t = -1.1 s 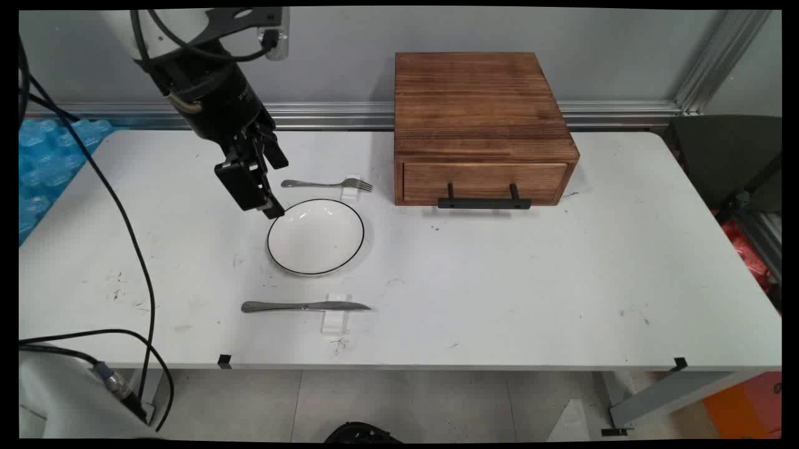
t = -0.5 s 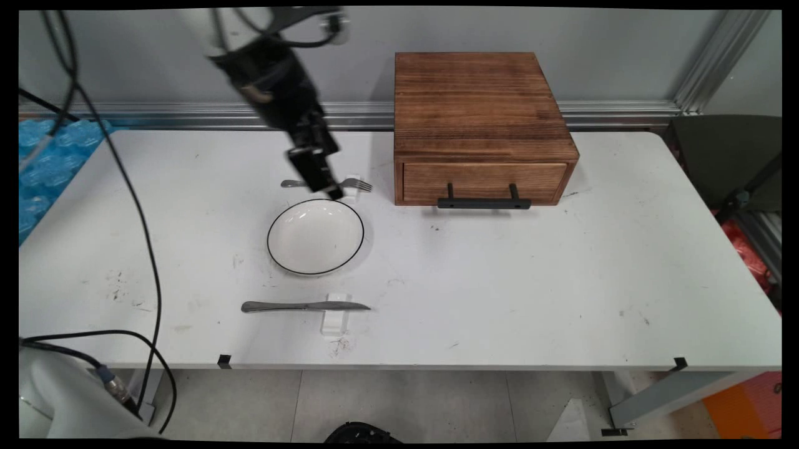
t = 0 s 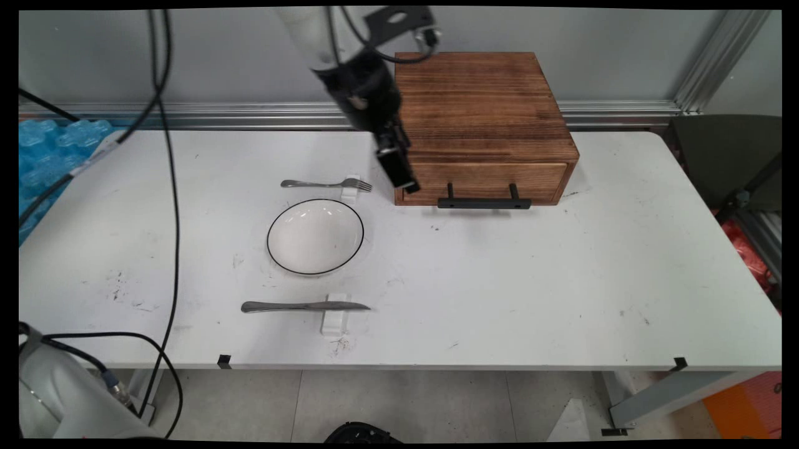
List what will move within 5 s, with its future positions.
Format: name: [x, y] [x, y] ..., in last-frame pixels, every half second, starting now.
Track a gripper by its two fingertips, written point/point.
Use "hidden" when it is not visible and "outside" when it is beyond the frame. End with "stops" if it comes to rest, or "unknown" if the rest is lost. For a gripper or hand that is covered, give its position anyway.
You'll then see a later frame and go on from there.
wooden drawer with black handle: [482, 182] [482, 182] [482, 182] [482, 182] [482, 182] [484, 189] [487, 196] [490, 206] [493, 217] [497, 230] [499, 238]
robot gripper: [411, 190]/[403, 146] [446, 198]/[442, 156] [460, 211]/[456, 170] [469, 226]/[465, 185] [478, 241]/[473, 200] [481, 258]/[476, 215] [483, 276]/[478, 230] [486, 302]/[481, 252] [491, 328]/[484, 273] [497, 358]/[488, 299] [499, 378]/[491, 314]

